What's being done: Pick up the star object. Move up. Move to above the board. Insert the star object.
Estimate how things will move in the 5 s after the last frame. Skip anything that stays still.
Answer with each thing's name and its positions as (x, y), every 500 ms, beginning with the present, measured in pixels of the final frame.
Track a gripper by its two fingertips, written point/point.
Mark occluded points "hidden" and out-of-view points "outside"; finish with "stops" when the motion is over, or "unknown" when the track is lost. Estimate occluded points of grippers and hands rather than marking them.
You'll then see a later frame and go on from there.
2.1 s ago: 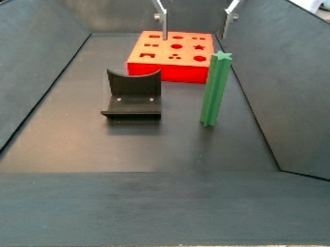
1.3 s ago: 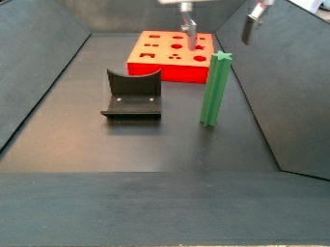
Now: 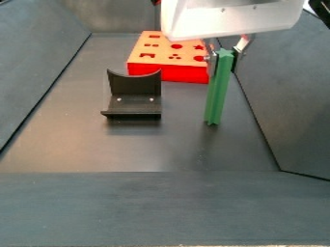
green star-shaped peg: (219, 87) (218, 89) (222, 74) (232, 40) (233, 14) (215, 7) (200, 2) hidden hidden hidden hidden
gripper: (211, 74)/(230, 71) (211, 76)/(230, 73) (212, 61)/(233, 58) (224, 22)/(245, 19) outside outside outside outside outside outside outside

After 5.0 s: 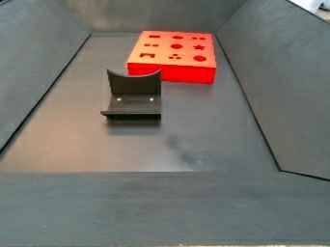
green star-shaped peg: hidden hidden hidden hidden hidden (197, 7) (200, 16) (201, 22) stops
gripper: outside outside outside outside outside outside outside (195, 3)/(209, 2) stops

